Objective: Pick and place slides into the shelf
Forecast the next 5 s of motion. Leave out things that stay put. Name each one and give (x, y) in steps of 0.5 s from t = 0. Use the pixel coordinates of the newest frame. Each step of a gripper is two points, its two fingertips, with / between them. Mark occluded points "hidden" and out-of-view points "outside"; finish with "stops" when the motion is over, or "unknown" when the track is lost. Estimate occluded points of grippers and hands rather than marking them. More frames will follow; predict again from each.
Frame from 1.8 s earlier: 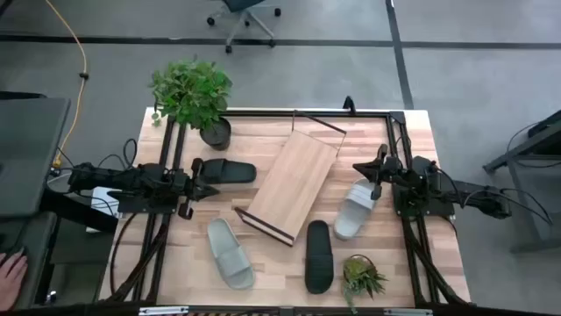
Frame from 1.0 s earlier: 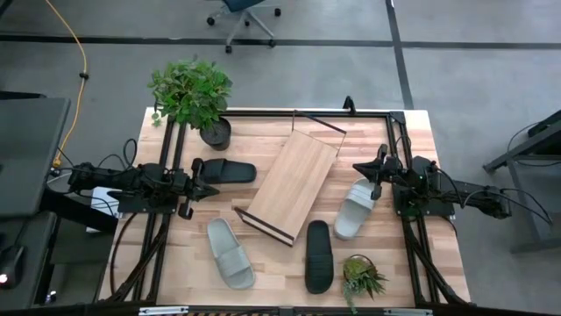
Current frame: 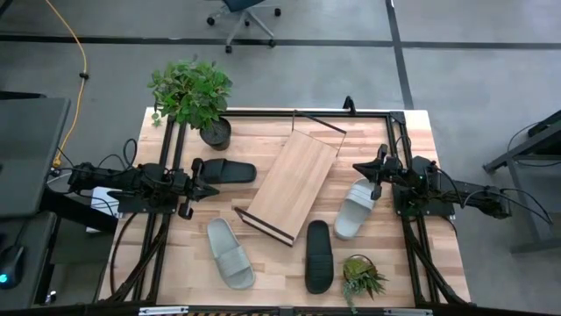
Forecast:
robot's right gripper: (353, 166)/(353, 166) (353, 166)/(353, 166) (353, 166)/(353, 166) (354, 164)/(354, 164) (358, 152)/(358, 152) (362, 155)/(362, 155) (355, 172)/(355, 172) (367, 177)/(367, 177) (364, 192)/(364, 192) (358, 208)/(361, 205) (358, 206)/(365, 199)

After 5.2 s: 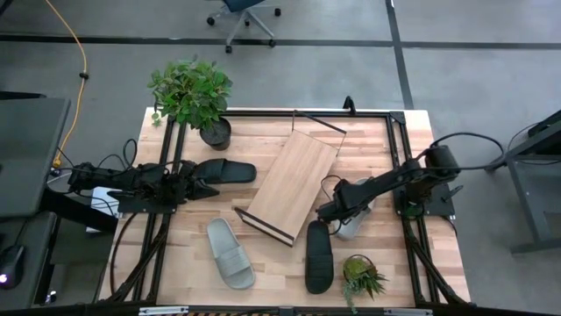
light gray slide sandal: (357, 209) (356, 207) (356, 206) (357, 206) (354, 204) (342, 207) (326, 210) (312, 199) (302, 192) (290, 195) (283, 195)
robot's right gripper: (359, 203)/(365, 196) (359, 199)/(366, 193) (360, 199)/(364, 196) (362, 199)/(363, 198) (361, 196)/(361, 196) (347, 196)/(347, 196) (332, 199)/(332, 199) (312, 183)/(312, 183) (297, 176)/(297, 176) (284, 181)/(284, 181) (273, 184)/(273, 184)

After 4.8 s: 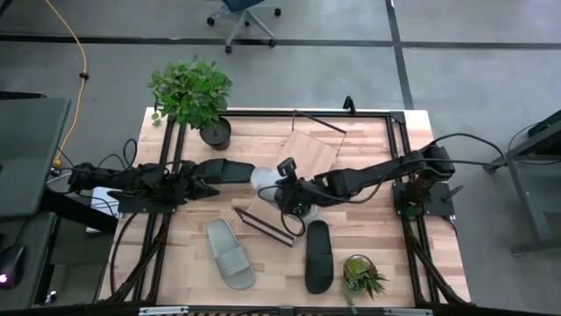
light gray slide sandal: (284, 194) (281, 197) (279, 200) (275, 204) (271, 209) stops
robot's right gripper: (277, 184)/(277, 184) (273, 187)/(273, 187) (270, 190)/(270, 190) (267, 198)/(267, 198) (264, 201)/(264, 201) (264, 201)/(264, 201) (265, 203)/(265, 203) (265, 205)/(265, 204) stops

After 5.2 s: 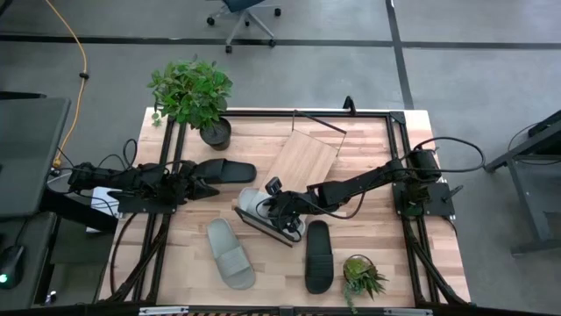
robot's right gripper: (265, 209)/(263, 205) (265, 210)/(264, 207) (266, 210)/(263, 206) (267, 209)/(262, 201) (267, 209)/(262, 201) (268, 210)/(263, 202) (269, 213)/(264, 205) (271, 212)/(265, 204) (273, 210)/(267, 202) (291, 180)/(290, 170) (301, 159)/(306, 150)

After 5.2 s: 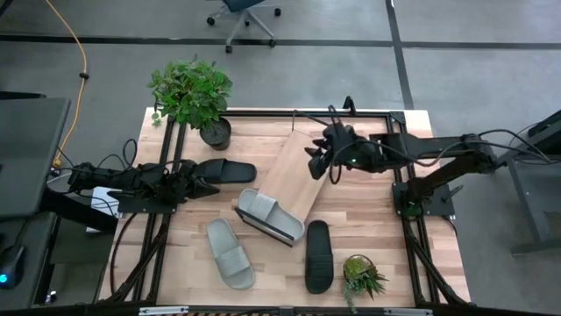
robot's left gripper: (220, 191)/(220, 191) (216, 200)/(216, 200) (196, 229)/(196, 229) (196, 231)/(196, 231) (204, 227)/(204, 227) (208, 233)/(208, 233) (213, 241)/(213, 242) (221, 251)/(222, 259) (227, 255)/(228, 263) (227, 259)/(227, 266) (228, 261)/(228, 262)
robot's right gripper: (305, 149)/(312, 142) (305, 157)/(312, 152) (308, 160)/(315, 155) (312, 162)/(319, 156) (317, 164)/(324, 158) (320, 165)/(327, 158) (320, 167)/(327, 160) stops

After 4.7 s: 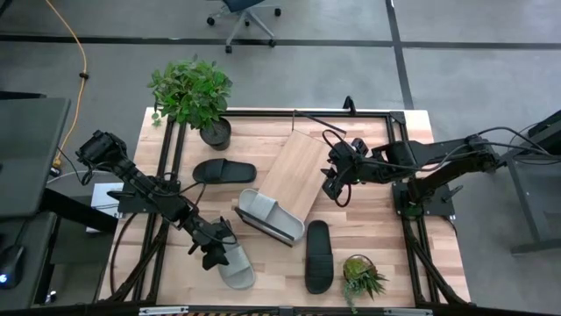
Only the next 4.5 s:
light gray slide sandal: (231, 254) (231, 254) (228, 264) (238, 276) (252, 275) (274, 221) (280, 137) (289, 87) (295, 72) (295, 71)
robot's left gripper: (227, 260)/(227, 265) (228, 261)/(228, 262) (225, 271)/(225, 271) (233, 279)/(233, 279) (239, 291)/(239, 291) (273, 230)/(273, 231) (284, 137)/(284, 137) (284, 79)/(284, 79) (291, 75)/(291, 75) (291, 74)/(291, 74)
robot's right gripper: (321, 170)/(327, 162) (321, 170)/(327, 161) (321, 169)/(327, 161) (315, 173)/(319, 164) (312, 174)/(315, 164) (332, 141)/(338, 132) (342, 123)/(351, 115) (327, 121)/(335, 111) (306, 115)/(314, 106) (303, 105)/(315, 91)

